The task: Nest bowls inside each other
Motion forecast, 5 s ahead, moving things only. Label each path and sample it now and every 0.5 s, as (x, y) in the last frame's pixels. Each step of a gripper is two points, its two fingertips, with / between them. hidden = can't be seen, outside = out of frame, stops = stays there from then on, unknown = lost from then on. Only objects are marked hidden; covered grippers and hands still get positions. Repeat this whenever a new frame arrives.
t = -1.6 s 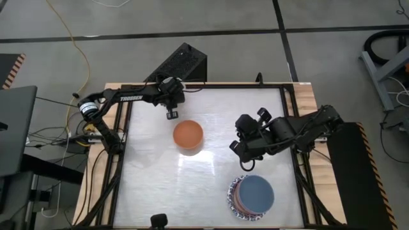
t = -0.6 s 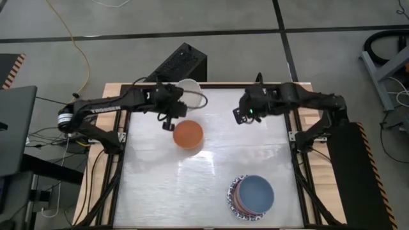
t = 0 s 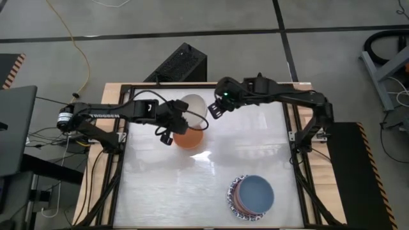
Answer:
white bowl: (192, 110) (192, 115) (192, 121) (194, 124) (197, 125) (199, 126) (201, 125) (204, 124) stops
robot's left gripper: (187, 126)/(187, 126) (181, 129)/(181, 129) (181, 131)/(181, 131) (182, 133)/(182, 133) (186, 131)/(186, 131) (188, 132)/(188, 132) (190, 131)/(190, 131) (192, 132)/(192, 132) (194, 132)/(192, 133) (194, 130)/(190, 131) (194, 129)/(191, 130)
robot's right gripper: (215, 105)/(219, 102) (207, 107)/(215, 102) (203, 111)/(211, 106) (203, 117)/(209, 109) (205, 117)/(211, 109) (207, 119)/(212, 110) (210, 118)/(213, 112) (211, 115)/(212, 113) stops

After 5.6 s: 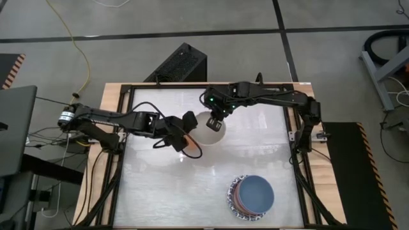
white bowl: (208, 128) (217, 119) (225, 109) (248, 94) (263, 101) (275, 114) (280, 127) (271, 145) (261, 166) (260, 180) (260, 187)
robot's left gripper: (196, 127)/(192, 130) (195, 122)/(191, 129) (177, 100)/(177, 111) (167, 95)/(169, 106) (166, 96)/(169, 107) (166, 96)/(169, 107) (166, 96)/(169, 107) (166, 96)/(169, 107) (166, 96)/(169, 107) (166, 97)/(169, 107) (169, 98)/(172, 109)
robot's right gripper: (212, 118)/(212, 117) (214, 112)/(214, 112) (225, 99)/(225, 99) (253, 84)/(253, 83) (272, 83)/(272, 83) (282, 103)/(282, 103) (284, 121)/(284, 121) (272, 136)/(272, 136) (264, 155)/(264, 155) (266, 171)/(266, 170) (265, 176)/(265, 176)

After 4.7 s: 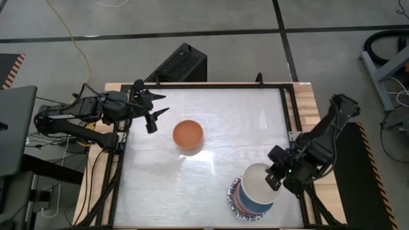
white bowl: (261, 183) (259, 189) (258, 194) stops
robot's left gripper: (166, 97)/(170, 107) (171, 99)/(174, 110) (171, 99)/(174, 110) (171, 99)/(174, 110) (171, 99)/(174, 110) (171, 100)/(174, 110) (166, 100)/(170, 108) (173, 106)/(178, 112) (180, 117)/(184, 123) (182, 117)/(185, 124) (179, 124)/(181, 129)
robot's right gripper: (266, 172)/(267, 172) (265, 178)/(265, 177) (266, 181)/(266, 181) (265, 182)/(265, 182) (264, 182)/(266, 180) (262, 184)/(268, 176) (265, 173)/(271, 166) (264, 160)/(271, 153) stops

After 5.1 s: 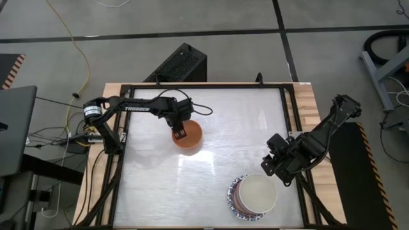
orange bowl: (187, 135) (187, 139) (196, 135) (203, 131) (202, 132) (202, 132) (205, 135) (208, 137) (212, 136) (226, 122) (239, 107)
robot's left gripper: (179, 125)/(180, 128) (182, 130)/(182, 130) (191, 125)/(191, 125) (196, 120)/(196, 120) (196, 121)/(196, 121) (196, 121)/(196, 121) (197, 122)/(197, 122) (199, 123)/(200, 126) (198, 117)/(201, 127) (191, 107)/(194, 118) (187, 108)/(189, 119)
robot's right gripper: (263, 159)/(270, 152) (262, 152)/(270, 147) (245, 137)/(254, 134) (232, 127)/(240, 124) (221, 131)/(228, 126) (214, 131)/(220, 125) (215, 132)/(219, 129) (219, 131)/(220, 131) (220, 133)/(220, 132) (224, 124)/(224, 124) (244, 100)/(244, 100)

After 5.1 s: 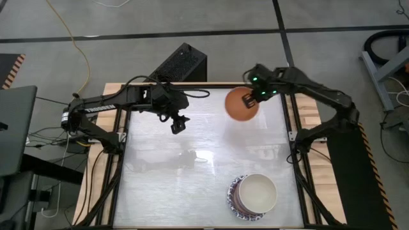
white bowl: (258, 194) (258, 194) (258, 194) (259, 204) stops
orange bowl: (242, 104) (264, 116) (263, 149) (257, 174) (260, 190) (264, 203) stops
blue bowl: (256, 194) (256, 194) (256, 194) (258, 204) stops
pink bowl: (252, 196) (252, 196) (252, 196) (254, 206) stops
blue and white patterned bowl: (248, 197) (248, 197) (248, 197) (251, 207) stops
robot's right gripper: (251, 98)/(251, 98) (276, 111)/(276, 111) (271, 143)/(271, 142) (266, 164)/(266, 164) (267, 179)/(268, 179) (273, 191)/(273, 191) (273, 190)/(273, 190) (270, 190)/(270, 190) (268, 193)/(270, 190) (267, 192)/(270, 187) (271, 183)/(273, 181)

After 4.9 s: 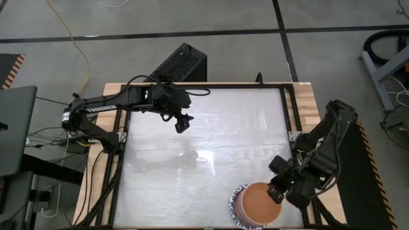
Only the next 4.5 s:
robot's left gripper: (190, 108)/(194, 118) (190, 108)/(194, 118) (190, 107)/(194, 118) (190, 107)/(194, 118) (190, 107)/(194, 118) (195, 108)/(197, 119) (190, 106)/(191, 116) (177, 96)/(179, 106) (157, 92)/(154, 106) (142, 98)/(140, 110)
robot's right gripper: (268, 186)/(271, 182) (273, 183)/(274, 183) (271, 186)/(271, 186) (270, 184)/(270, 184) (268, 185)/(268, 185) (258, 167)/(258, 166) (252, 145)/(252, 145) (269, 120)/(268, 118) (284, 104)/(284, 103) (290, 104)/(290, 103)

